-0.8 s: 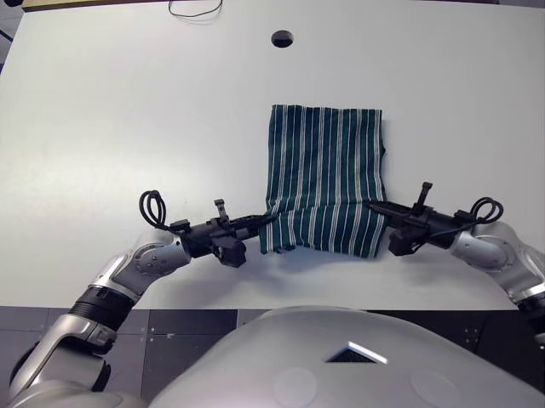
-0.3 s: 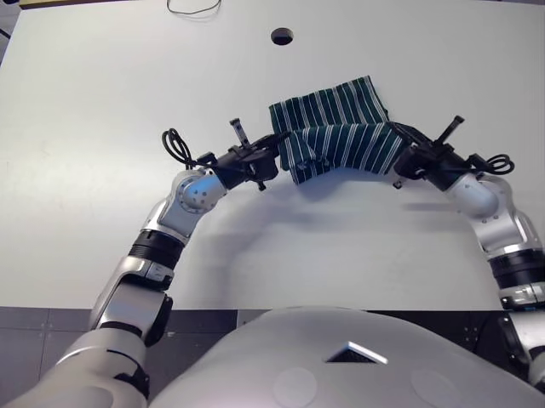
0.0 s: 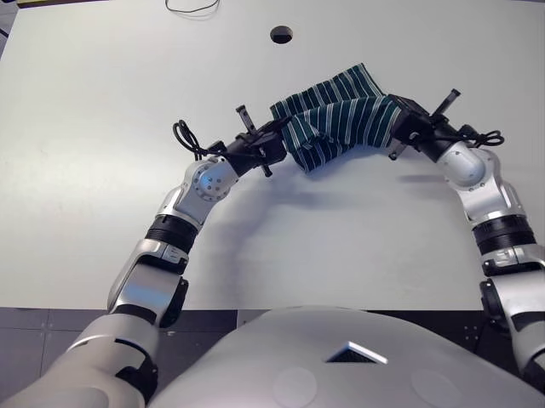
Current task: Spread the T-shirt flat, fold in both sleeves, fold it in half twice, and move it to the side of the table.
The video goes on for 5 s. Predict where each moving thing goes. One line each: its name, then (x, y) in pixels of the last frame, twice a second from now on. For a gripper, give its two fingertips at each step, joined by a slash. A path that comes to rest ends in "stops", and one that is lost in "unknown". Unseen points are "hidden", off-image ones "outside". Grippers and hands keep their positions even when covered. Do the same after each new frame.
green striped T-shirt: (335, 119) (331, 116) (330, 105) (331, 101) (333, 99) (335, 98) (336, 97) (336, 96) (318, 95) (337, 111) (335, 115)
left gripper: (291, 118)/(291, 121) (273, 95)/(293, 122) (247, 66)/(285, 99) (224, 76)/(279, 84) (217, 70)/(277, 80) (215, 59)/(277, 78) (229, 47)/(282, 77) (311, 29)/(308, 79) (279, 24)/(291, 80) (317, 81)/(322, 124) (273, 90)/(294, 134)
right gripper: (387, 98)/(388, 95) (359, 99)/(370, 75) (356, 78)/(387, 30) (357, 71)/(404, 32) (361, 56)/(414, 23) (364, 38)/(422, 12) (374, 20)/(440, 3) (408, 0)/(496, 0) (389, 14)/(470, 0) (364, 39)/(434, 0) (355, 77)/(398, 38)

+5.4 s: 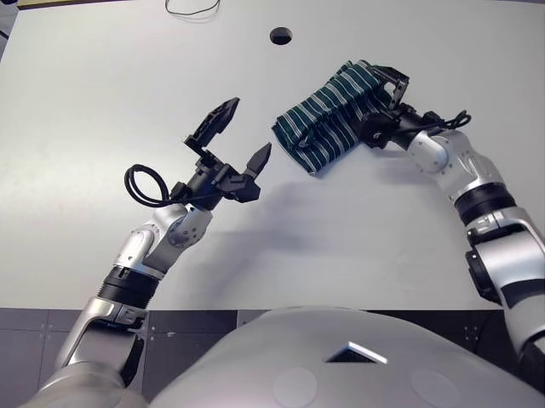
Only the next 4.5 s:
green striped T-shirt: (334, 117) (329, 150) (330, 145) (332, 139) (333, 133) (400, 118) (466, 114) (505, 120) stops
left gripper: (238, 98)/(271, 142) (187, 71)/(243, 116) (169, 64)/(232, 104) (152, 57)/(221, 93) (134, 50)/(209, 82) (128, 53)/(204, 82) (112, 65)/(190, 88) (93, 78)/(176, 87) (131, 71)/(211, 71) (193, 71)/(260, 72)
right gripper: (348, 108)/(369, 68) (324, 178)/(330, 131) (329, 157)/(339, 107) (334, 136)/(347, 83) (339, 115)/(356, 59) (415, 104)/(456, 65) (482, 102)/(528, 74) (436, 88)/(481, 56) (332, 64)/(400, 35) (356, 73)/(423, 59)

